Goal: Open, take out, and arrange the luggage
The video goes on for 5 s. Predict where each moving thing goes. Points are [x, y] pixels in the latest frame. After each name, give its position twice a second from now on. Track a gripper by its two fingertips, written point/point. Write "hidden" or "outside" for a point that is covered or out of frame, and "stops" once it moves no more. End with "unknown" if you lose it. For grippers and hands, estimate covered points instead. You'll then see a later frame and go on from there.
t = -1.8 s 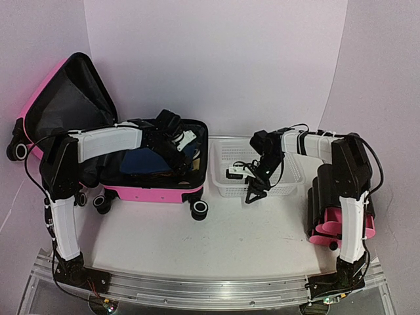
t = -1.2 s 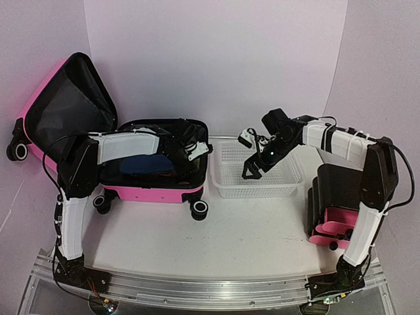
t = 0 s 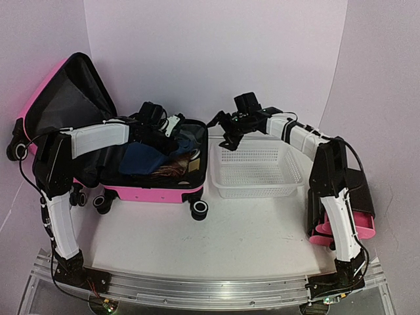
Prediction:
folded blue garment: [155, 154] [155, 152] [154, 152] [154, 154] [154, 156] [157, 157] [179, 156] [209, 158] [235, 161] [246, 168] [248, 169]
robot's left gripper: [178, 148]/[179, 148] [178, 145]/[178, 145] [178, 145]/[179, 146] [180, 149]/[181, 150] [178, 152]/[184, 156] [162, 130]/[174, 136] [160, 132]/[173, 137] [163, 137]/[175, 142] stops
robot's right gripper: [204, 127]/[218, 145] [184, 134]/[195, 153] [182, 133]/[188, 151] [182, 139]/[185, 150] [184, 141]/[184, 141] [183, 143]/[183, 144] [201, 130]/[201, 130] [239, 147]/[239, 147] [259, 146]/[259, 146] [265, 159]/[265, 160] [270, 158]/[270, 159]

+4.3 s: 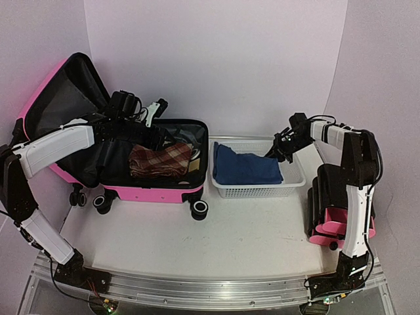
red plaid garment: [160, 160] [160, 160] [160, 160] [160, 160] [160, 160] [160, 160] [160, 160] [159, 159] [156, 158] [152, 156] [153, 158]
robot's left gripper: [164, 137]/[176, 142] [164, 138]/[177, 142] [164, 139]/[177, 143] [164, 140]/[176, 144] [163, 144]/[175, 148] [167, 162]/[182, 169] [180, 157]/[194, 170] [176, 162]/[184, 171] [172, 158]/[174, 159] [167, 153]/[169, 154] [171, 155]/[173, 156]
robot's right gripper: [263, 160]/[264, 160] [269, 160]/[269, 160] [271, 162]/[273, 162] [272, 167]/[275, 166] [269, 165]/[279, 159] [267, 145]/[290, 142] [246, 162]/[267, 166] [235, 159]/[256, 166] [211, 142]/[230, 154] [186, 133]/[200, 150] [175, 134]/[186, 154]

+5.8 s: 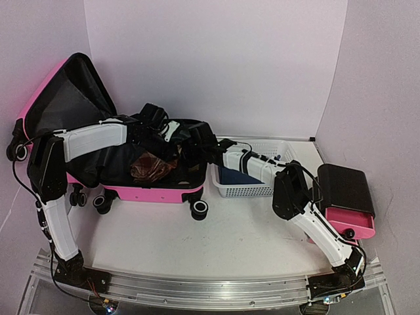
red plaid garment: [156, 164] [157, 165] [160, 166] [160, 166] [160, 165] [176, 164] [197, 163] [224, 158] [242, 163] [250, 166] [251, 167]
robot's left gripper: [175, 155]/[179, 158] [160, 143]/[173, 151] [154, 138]/[169, 145] [155, 140]/[169, 147] [155, 141]/[169, 147] [151, 139]/[165, 145] [151, 139]/[165, 145] [153, 141]/[167, 146] [154, 141]/[168, 146] stops
robot's right gripper: [175, 147]/[179, 157] [174, 146]/[178, 156] [173, 146]/[181, 161] [175, 149]/[181, 158] [178, 153]/[178, 154] [179, 146]/[180, 147] [214, 145]/[214, 146] [241, 145]/[242, 145] [255, 153]/[256, 153] [261, 156]/[261, 157] [267, 156]/[279, 158]

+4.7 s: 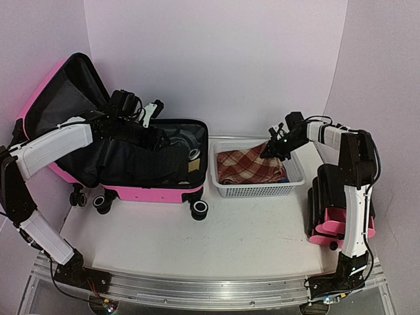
robot's left gripper: [156, 138]/[170, 143] [160, 144]/[174, 148] [169, 162]/[184, 166] [171, 161]/[186, 168] [172, 163]/[178, 165] [169, 163]/[184, 167] [170, 162]/[189, 172] [174, 164]/[177, 165] [169, 158]/[171, 158] stops
robot's right gripper: [261, 157]/[265, 159] [271, 156]/[284, 156] [260, 170]/[272, 173] [256, 161]/[273, 164] [248, 155]/[264, 159] [231, 154]/[247, 159] [228, 154]/[244, 159] [211, 150]/[227, 155] [193, 137]/[206, 150] [176, 138]/[188, 154] [172, 141]/[184, 159]

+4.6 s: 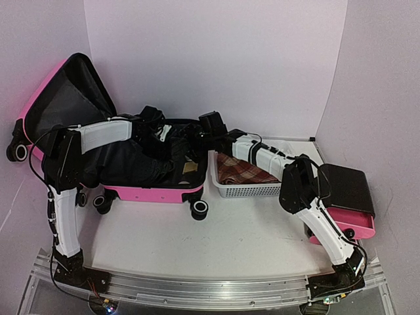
dark grey dotted garment: [157, 160] [156, 161] [156, 161] [167, 161] [185, 156] [207, 154] [232, 157] [244, 161] [247, 165] stops
robot's left gripper: [170, 158]/[171, 159] [171, 156]/[173, 157] [175, 156]/[176, 156] [169, 155]/[180, 158] [145, 126]/[160, 131] [151, 134]/[165, 139] [152, 133]/[167, 137] [152, 132]/[167, 135] [153, 131]/[168, 135] [154, 131]/[169, 135] [159, 134]/[173, 137]
robot's right gripper: [174, 136]/[185, 154] [170, 149]/[184, 167] [170, 147]/[179, 163] [176, 157]/[176, 158] [175, 146]/[176, 148] [226, 138]/[227, 140] [242, 141]/[242, 142] [253, 150]/[253, 151] [254, 153]/[258, 159] [275, 154]/[290, 158] [256, 167]/[266, 171]

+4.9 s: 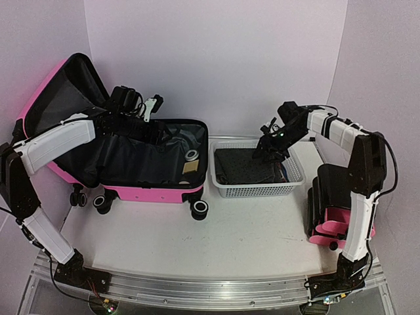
white plastic basket: [257, 169] [257, 169] [257, 169] [260, 167] [279, 156] [290, 150] stops
folded blue garment: [251, 171] [251, 171] [251, 171] [256, 168] [275, 157] [286, 151] [287, 150] [287, 150] [287, 150] hidden hidden
red plaid garment: [251, 167] [251, 167] [251, 167] [254, 165] [273, 154] [284, 148] [286, 148] [286, 148] [286, 148] hidden hidden
dark grey dotted garment: [247, 166] [247, 166] [247, 166] [251, 163] [271, 151] [282, 146] stops
black and pink drawer organizer: [341, 206] [341, 206] [341, 206] [341, 206] [341, 206] [341, 206] [341, 206] [341, 206] [318, 203] [275, 201] [260, 201]
robot's left gripper: [158, 133]/[172, 136] [158, 134]/[172, 137] [158, 135]/[173, 137] [158, 134]/[172, 137] [158, 134]/[172, 137] [158, 133]/[172, 135] [160, 133]/[173, 135] [167, 138]/[180, 139] [167, 141]/[180, 143] [192, 158]/[204, 158] [226, 181]/[236, 179]
robot's right gripper: [253, 158]/[262, 163] [258, 167]/[273, 167] [257, 192]/[262, 180] [259, 190]/[259, 187] [277, 171]/[277, 170] [292, 169]/[291, 161] [305, 147]/[324, 136] [350, 180]/[372, 192] [338, 175]/[355, 193] [280, 173]/[296, 193] [269, 173]/[286, 190]

